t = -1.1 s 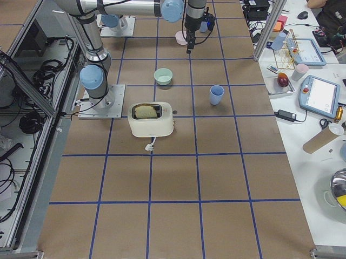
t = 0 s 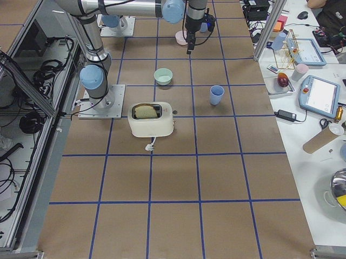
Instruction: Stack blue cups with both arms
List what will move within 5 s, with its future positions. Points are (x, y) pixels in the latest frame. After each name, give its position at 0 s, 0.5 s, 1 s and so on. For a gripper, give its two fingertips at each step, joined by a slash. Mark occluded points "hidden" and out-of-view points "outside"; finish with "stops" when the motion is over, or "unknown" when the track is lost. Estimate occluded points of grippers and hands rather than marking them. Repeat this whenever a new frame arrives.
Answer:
blue cup: (217, 95) (217, 95) (217, 95) (217, 95) (217, 95) (216, 95) (215, 94) (213, 91) (211, 85) (208, 70) (205, 52)
blue cup: (204, 24) (204, 24) (204, 24) (204, 24) (205, 26) (206, 28) (205, 34) (203, 42) (202, 48) hidden hidden
right gripper: (189, 54)/(189, 52) (200, 68)/(200, 66) (211, 82)/(211, 79) (221, 95)/(220, 91) (220, 99)/(219, 96) (219, 104)/(218, 101) (217, 103)/(217, 100) (215, 98)/(215, 96) (212, 91)/(212, 88) (208, 74)/(208, 72) (204, 56)/(204, 54)
left gripper: outside outside outside (206, 25)/(206, 21) (206, 27)/(206, 24) (206, 28)/(206, 26) (205, 33)/(205, 31) (203, 41)/(203, 39) (202, 47)/(202, 45) (203, 50)/(203, 47) outside

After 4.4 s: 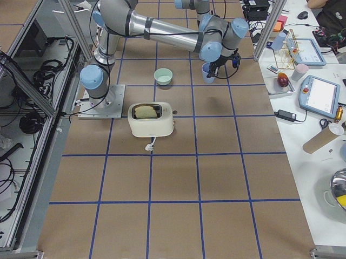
blue cup: (208, 73) (205, 55) (203, 40) (206, 36) (206, 38) (206, 43) stops
right gripper: (209, 77)/(209, 75) (204, 58)/(205, 56) (201, 43)/(202, 42) (203, 39)/(203, 37) (203, 38)/(204, 36) (203, 40)/(203, 38) (207, 43)/(207, 40) (212, 46)/(212, 43) (204, 48)/(204, 45) (193, 49)/(194, 47) (188, 50)/(189, 48)

